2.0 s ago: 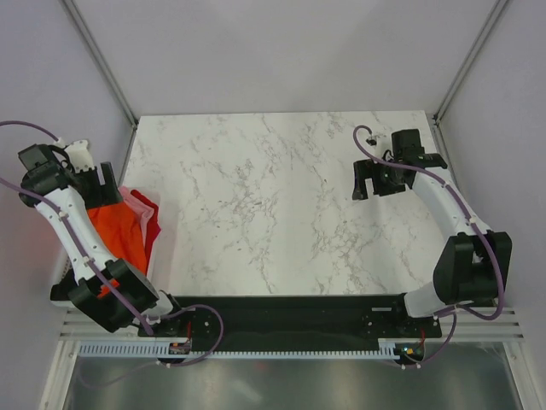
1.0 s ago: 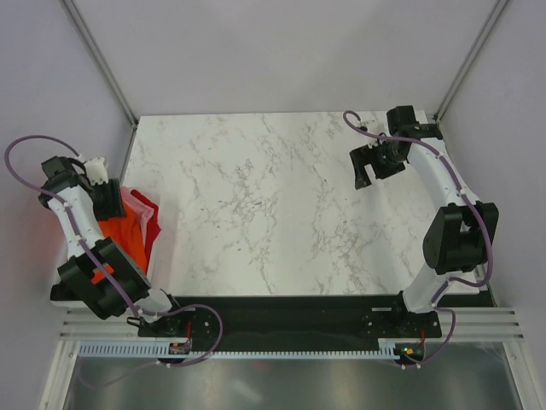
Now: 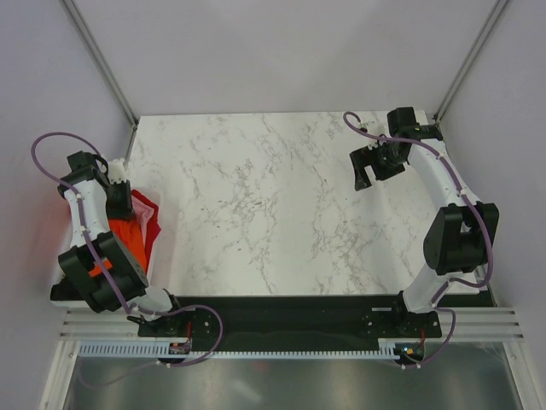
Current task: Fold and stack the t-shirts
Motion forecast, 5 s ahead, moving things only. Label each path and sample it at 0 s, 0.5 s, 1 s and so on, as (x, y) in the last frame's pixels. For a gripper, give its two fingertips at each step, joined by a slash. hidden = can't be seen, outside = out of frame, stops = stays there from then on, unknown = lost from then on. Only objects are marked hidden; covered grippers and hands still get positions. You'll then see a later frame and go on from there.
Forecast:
orange t-shirt: (113, 237) (113, 237) (113, 237) (113, 237) (113, 237) (113, 237) (121, 187) (184, 159) (287, 194) (276, 210) (273, 208)
robot's left gripper: (130, 218)/(134, 218) (128, 217)/(128, 217) (111, 102)/(111, 102) (130, 150)/(149, 155) (128, 210)/(149, 214) (133, 219)/(136, 219) (104, 147)/(104, 147) (171, 115)/(171, 115) (264, 165)/(264, 165) (274, 159)/(283, 164) (212, 149)/(232, 159)
robot's right gripper: (356, 188)/(378, 179) (354, 188)/(375, 179) (364, 144)/(390, 132) (365, 132)/(394, 120) (356, 161)/(380, 149) (350, 158)/(372, 144) (347, 157)/(368, 143) (348, 153)/(371, 138) (365, 173)/(390, 153) (344, 201)/(360, 177) (304, 218)/(312, 196)

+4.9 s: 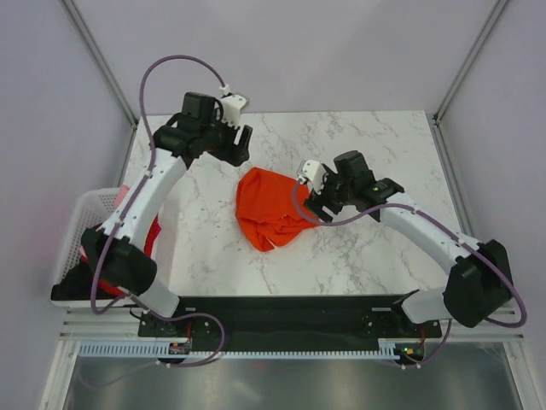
orange t-shirt: (273, 208) (273, 208) (273, 208) (273, 208) (276, 209) (283, 208) (286, 210) (295, 214) (302, 224) (304, 222) (307, 220)
robot's left gripper: (228, 145)/(247, 156) (184, 186)/(203, 191) (176, 186)/(193, 188) (181, 190)/(197, 192) (216, 207)/(230, 212) (239, 230)/(252, 235) (253, 235)/(253, 235) (238, 201)/(238, 201) (248, 181)/(248, 181) (223, 168)/(230, 173) (225, 185)/(232, 189)
robot's right gripper: (312, 214)/(321, 191) (282, 210)/(284, 186) (286, 216)/(286, 194) (287, 208)/(287, 202) (288, 164)/(288, 164) (312, 153)/(312, 153) (320, 158)/(320, 158) (356, 154)/(356, 154) (364, 180)/(364, 180) (379, 178)/(397, 163) (336, 214)/(340, 197)

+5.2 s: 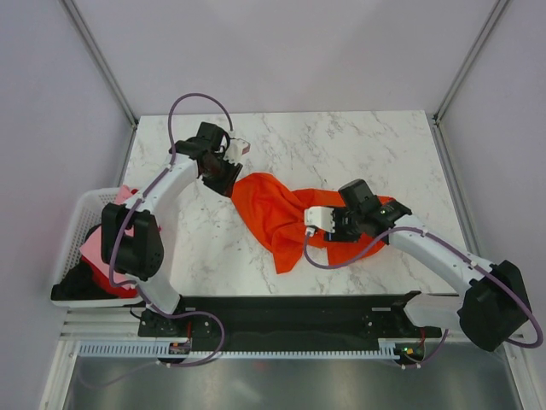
robot's right gripper: (338, 235)/(338, 221) (337, 248)/(334, 230) (335, 233)/(334, 231) (345, 166)/(345, 166) (379, 152)/(390, 145) (368, 197)/(375, 196) (366, 193)/(373, 192) (365, 185)/(370, 184) stops

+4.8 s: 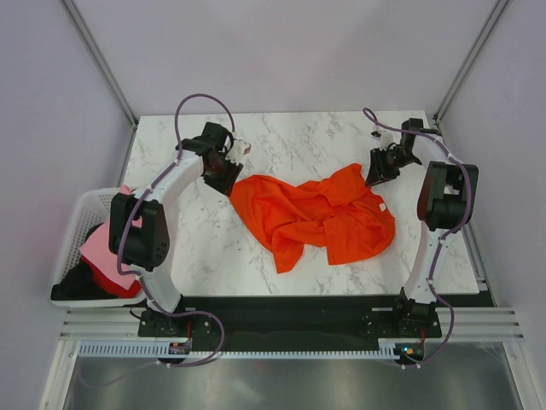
orange t-shirt: (316, 216) (316, 216) (316, 215) (316, 215) (316, 214) (316, 214) (316, 213) (301, 154) (331, 156) (303, 204) (311, 216)
robot's left gripper: (223, 191)/(230, 195) (224, 192)/(231, 196) (223, 193)/(230, 196) (221, 194)/(227, 197) (220, 184)/(226, 187) (225, 188)/(231, 190) (228, 185)/(228, 185) (201, 113)/(201, 113) (172, 140)/(172, 140) (160, 126)/(160, 126) (210, 153)/(210, 153)
robot's right gripper: (366, 185)/(370, 184) (367, 186)/(370, 186) (367, 185)/(367, 185) (365, 158)/(365, 158) (364, 158)/(364, 158) (364, 159)/(364, 159) (368, 149)/(368, 149) (395, 82)/(395, 82) (447, 103)/(447, 103) (463, 98)/(463, 98) (397, 104)/(397, 104)

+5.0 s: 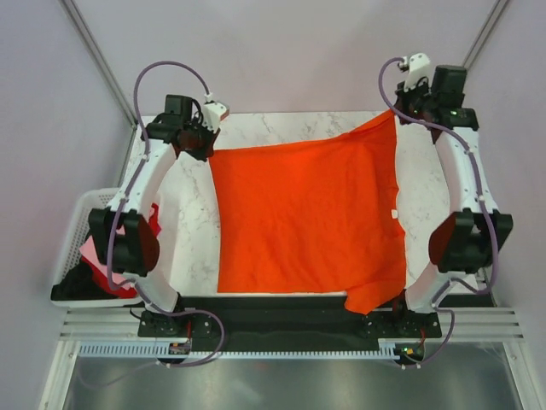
orange t-shirt: (312, 217) (311, 210) (311, 204) (311, 206) (311, 214) (311, 219) (311, 221) (311, 221) (311, 219) (311, 203) (310, 201)
robot's left gripper: (212, 153)/(212, 153) (225, 145)/(225, 145) (226, 137)/(226, 137) (221, 151)/(221, 151) (221, 169)/(221, 169) (218, 180)/(218, 180) (216, 195)/(218, 196) (221, 174)/(223, 175) (227, 183)/(229, 184) (230, 167)/(231, 167) (215, 146)/(221, 148)
robot's right gripper: (393, 108)/(393, 108) (375, 124)/(375, 124) (374, 119)/(374, 119) (382, 126)/(382, 126) (384, 155)/(384, 155) (382, 181)/(382, 181) (376, 195)/(382, 192) (370, 176)/(379, 173) (366, 174)/(373, 171) (363, 159)/(370, 156) (370, 161)/(378, 156)

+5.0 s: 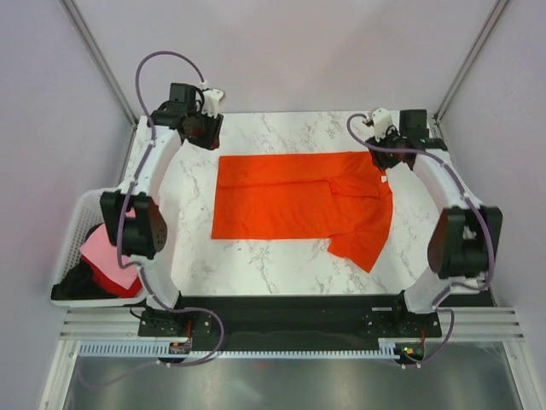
orange t-shirt: (310, 201) (310, 201) (310, 201) (310, 201) (310, 201) (310, 201) (310, 201) (310, 201) (306, 198) (305, 189) (305, 185)
robot's left gripper: (210, 143)/(219, 146) (207, 191)/(217, 195) (205, 196)/(215, 199) (202, 196)/(213, 199) (202, 201)/(212, 204) (203, 220)/(213, 223) (207, 231)/(216, 233) (215, 235)/(216, 236) (218, 229)/(218, 229) (222, 203)/(222, 203) (220, 193)/(220, 193)
robot's right gripper: (373, 164)/(382, 158) (371, 253)/(373, 242) (372, 270)/(370, 259) (368, 273)/(365, 262) (365, 274)/(363, 267) (365, 265)/(365, 265) (364, 258)/(364, 258) (363, 257)/(363, 257) (367, 230)/(367, 230) (373, 183)/(373, 183) (368, 161)/(368, 161)

